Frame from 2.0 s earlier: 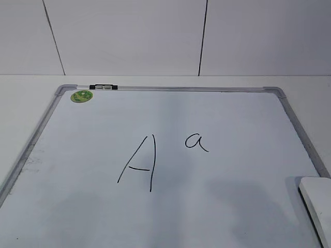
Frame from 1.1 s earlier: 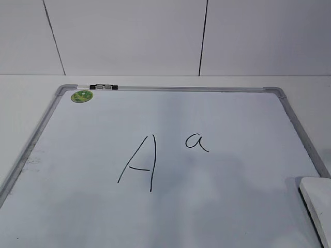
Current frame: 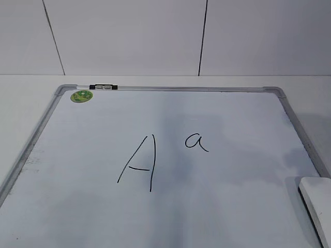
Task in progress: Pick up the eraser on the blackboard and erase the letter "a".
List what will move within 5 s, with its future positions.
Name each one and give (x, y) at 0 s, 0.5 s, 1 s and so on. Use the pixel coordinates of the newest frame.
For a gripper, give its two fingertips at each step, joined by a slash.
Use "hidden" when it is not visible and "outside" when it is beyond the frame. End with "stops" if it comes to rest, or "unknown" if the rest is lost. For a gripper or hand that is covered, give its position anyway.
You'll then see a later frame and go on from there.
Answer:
right gripper: outside outside (328, 213)/(330, 209) (323, 224)/(330, 219) (320, 225)/(330, 220) (317, 225)/(330, 219) (317, 220)/(330, 214) (315, 222)/(330, 216) (311, 223)/(330, 217) stops

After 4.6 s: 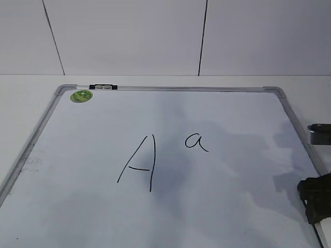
white whiteboard eraser: (330, 213) (330, 213) (330, 213) (330, 210) (327, 194) (313, 167) (289, 157) (278, 163) stops
right gripper: (311, 224)/(330, 217) (312, 224)/(330, 217) (312, 224)/(330, 217) (314, 218)/(330, 211) (312, 197)/(330, 191) (295, 169)/(329, 162) (269, 160)/(315, 152) (260, 165)/(305, 154) stops

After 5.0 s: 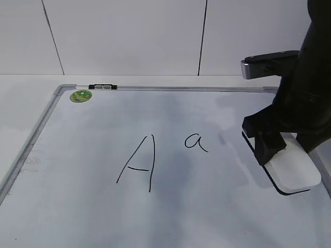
white whiteboard eraser: (281, 162) (281, 162) (281, 162) (281, 162) (281, 162) (281, 162) (281, 162) (271, 158) (247, 148) (225, 139) (221, 141)
left gripper: outside (2, 149)/(16, 149) (9, 138)/(22, 138) (10, 143)/(23, 143) (12, 149)/(25, 148) (13, 151)/(27, 150) (17, 152)/(27, 151) (22, 151)/(27, 151) stops
right gripper: (262, 165)/(307, 152) (261, 165)/(307, 153) (261, 165)/(306, 153) (261, 165)/(306, 153) (261, 165)/(306, 153) (261, 165)/(306, 153) (261, 165)/(306, 153) (251, 161)/(295, 149) (230, 151)/(268, 140) (209, 142)/(243, 131) (206, 145)/(238, 134)

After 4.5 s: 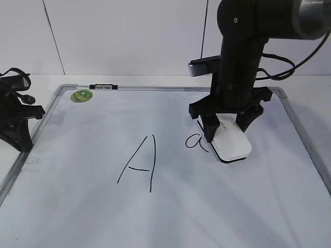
white whiteboard eraser: (225, 139) (221, 141) (217, 142) (212, 144) (198, 151) (187, 156) (186, 147) (204, 110) (249, 101) (295, 91) (324, 96)
right gripper: (209, 142)/(243, 131) (206, 145)/(238, 134) (203, 147)/(234, 136) (198, 149)/(229, 138) (185, 156)/(215, 143) (174, 162)/(204, 147) (172, 153)/(203, 138) (188, 115)/(221, 101) (232, 106)/(263, 96) (276, 96)/(306, 91) (303, 99)/(330, 95)

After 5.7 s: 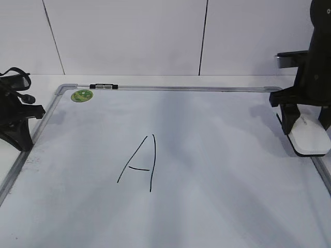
white whiteboard eraser: (304, 133) (306, 144) (304, 143) (301, 143) (299, 143) (297, 143) stops
right gripper: (287, 134)/(325, 130) (289, 146)/(326, 143) (286, 146)/(324, 143) (284, 145)/(322, 143) (282, 145)/(319, 143) (281, 145)/(317, 143) (280, 145)/(316, 144) (280, 142)/(315, 141) (279, 135)/(314, 134) (279, 127)/(313, 126) (288, 96)/(322, 96)

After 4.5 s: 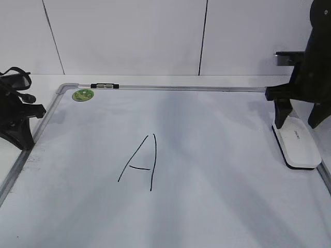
left gripper: (23, 150)/(29, 150) (21, 150)/(29, 149) (17, 145)/(28, 144) (8, 119)/(21, 118) outside outside outside outside outside outside outside
right gripper: (278, 128)/(312, 128) (288, 98)/(321, 98) (296, 69)/(329, 69) (303, 53)/(330, 54) outside outside outside outside outside outside outside

